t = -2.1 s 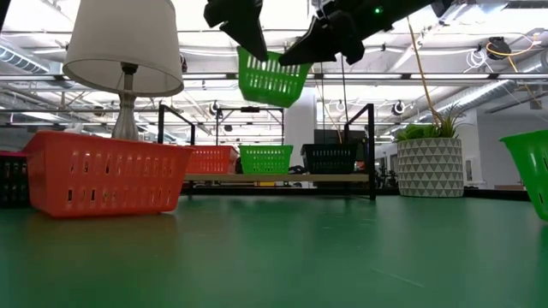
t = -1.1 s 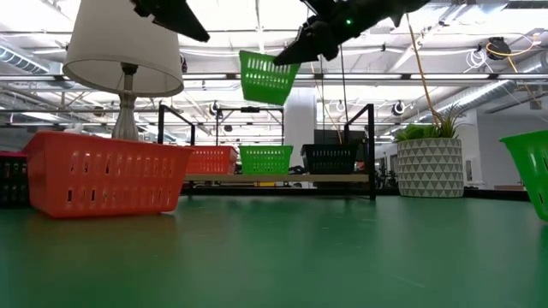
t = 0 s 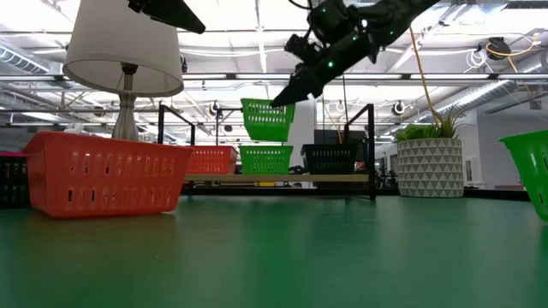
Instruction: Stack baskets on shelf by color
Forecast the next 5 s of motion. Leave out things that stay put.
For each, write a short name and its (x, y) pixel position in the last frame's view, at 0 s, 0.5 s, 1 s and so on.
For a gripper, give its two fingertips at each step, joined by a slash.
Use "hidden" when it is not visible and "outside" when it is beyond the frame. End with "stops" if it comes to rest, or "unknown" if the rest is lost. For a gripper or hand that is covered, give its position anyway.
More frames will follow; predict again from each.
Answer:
green plastic basket: (268, 120) (268, 131) (267, 142) (268, 148) (269, 155) stops
green plastic basket: (531, 171) (531, 171) (531, 171) (531, 171) (531, 171) (531, 171) (531, 171) (531, 171) (531, 171) (516, 170) (492, 169)
robot's left gripper: (204, 31)/(206, 31) (203, 32)/(205, 31) (204, 32)/(205, 31) (204, 32)/(205, 31) (207, 39)/(208, 36) (203, 42)/(202, 36) (204, 41)/(202, 37) (209, 39)/(208, 36) (211, 38)/(210, 35) (216, 30)/(216, 25) (226, 22)/(227, 18)
robot's right gripper: (270, 103)/(270, 103) (265, 121)/(265, 120) (269, 129)/(270, 129) (269, 131)/(270, 129) (277, 91)/(279, 93) (297, 77)/(295, 84) (448, 56)/(437, 72) outside outside outside (508, 72)/(507, 72)

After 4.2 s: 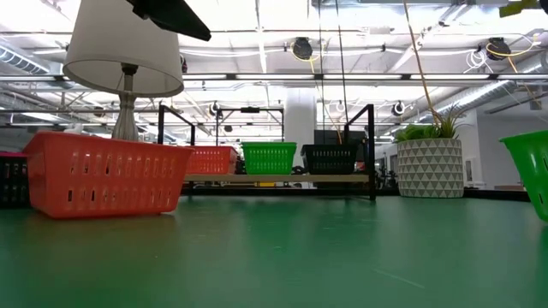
green plastic basket: (531, 171) (507, 170) (483, 169) (478, 169) stops
red plastic basket: hidden hidden (425, 102) (388, 102) (342, 102) (314, 102) (313, 102) (312, 101) (305, 107) (289, 101) (271, 68)
robot's left gripper: (211, 38)/(210, 35) (217, 27)/(217, 22) (244, 31)/(244, 31) (286, 47)/(287, 57) (302, 75)/(303, 86) (294, 91)/(290, 104) (287, 101)/(283, 109) (281, 104)/(276, 114) (279, 106)/(278, 108) (277, 88)/(276, 89) (254, 48)/(253, 49)
robot's right gripper: outside outside (447, 69)/(446, 69) (348, 85)/(348, 85) (329, 76)/(329, 76) (322, 72)/(322, 73) (322, 70)/(322, 70) (322, 69)/(322, 70) (320, 64)/(321, 67) (335, 15)/(338, 22) outside

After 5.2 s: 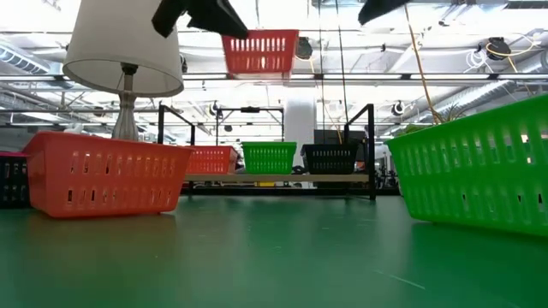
red plastic basket: (260, 54) (247, 49) (234, 78) (231, 98) (233, 108) (230, 106) (222, 98) (212, 105) (211, 126) (212, 142) (210, 154)
robot's left gripper: (248, 36)/(248, 36) (237, 31)/(237, 32) (227, 63)/(227, 64) (224, 83)/(224, 84) (223, 94)/(223, 94) (230, 91)/(230, 91) (221, 98)/(221, 98) (205, 93)/(205, 93) (202, 110)/(202, 110) (202, 124)/(202, 124) (203, 120)/(201, 125)
robot's right gripper: (358, 16)/(358, 20) (346, 29)/(345, 32) (344, 35)/(341, 39) (348, 41)/(344, 44) (351, 47)/(347, 50) (353, 51)/(348, 53) stops

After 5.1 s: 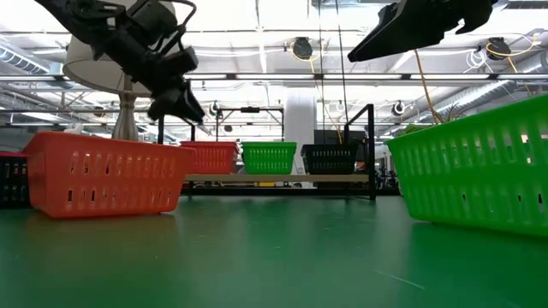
robot's left gripper: (204, 115)/(203, 121) (216, 107)/(213, 111) (208, 148)/(207, 149) (200, 151)/(200, 152) (197, 151)/(197, 151) (228, 121)/(228, 122) (265, 127)/(265, 128) (271, 132)/(271, 132) (274, 135)/(274, 135) (281, 145)/(281, 145) (286, 147)/(286, 147)

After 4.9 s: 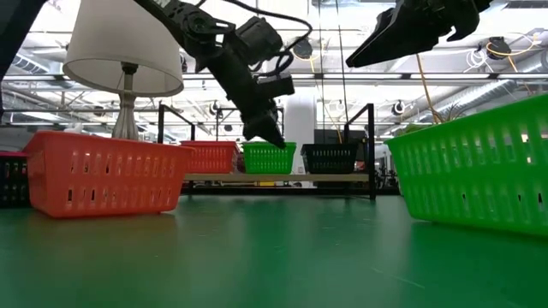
robot's left gripper: (283, 146)/(284, 146) (287, 122)/(287, 122) (268, 136)/(268, 138) (265, 145)/(265, 145) (266, 144)/(266, 144) (259, 131)/(259, 131) (251, 146)/(251, 146) (247, 147)/(247, 148) (260, 108)/(260, 109) (272, 127)/(272, 127) (274, 138)/(274, 138)

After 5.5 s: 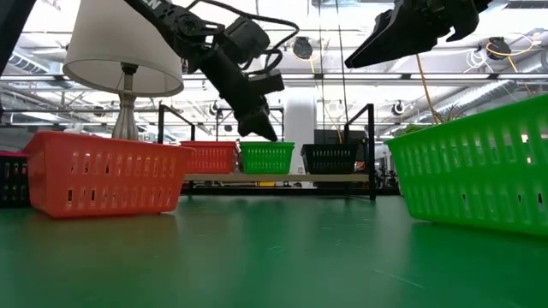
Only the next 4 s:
black plastic basket: (24, 181) (24, 181) (24, 181) (24, 181) (24, 181) (24, 181) (44, 165) (95, 125) (184, 75)
robot's left gripper: (276, 138)/(276, 138) (281, 123)/(282, 124) (264, 85)/(264, 85) (185, 82)/(184, 81) (75, 137)/(73, 136) (20, 151)/(5, 151) (18, 174)/(4, 180) (50, 145)/(47, 146) (155, 66)/(154, 67)
robot's right gripper: (349, 61)/(344, 62) (349, 62)/(344, 63) (366, 88)/(360, 87) (356, 78)/(352, 80) (355, 69)/(349, 73) (356, 71)/(349, 73) (356, 70)/(349, 72) (340, 55)/(335, 58) (292, 17)/(287, 24)

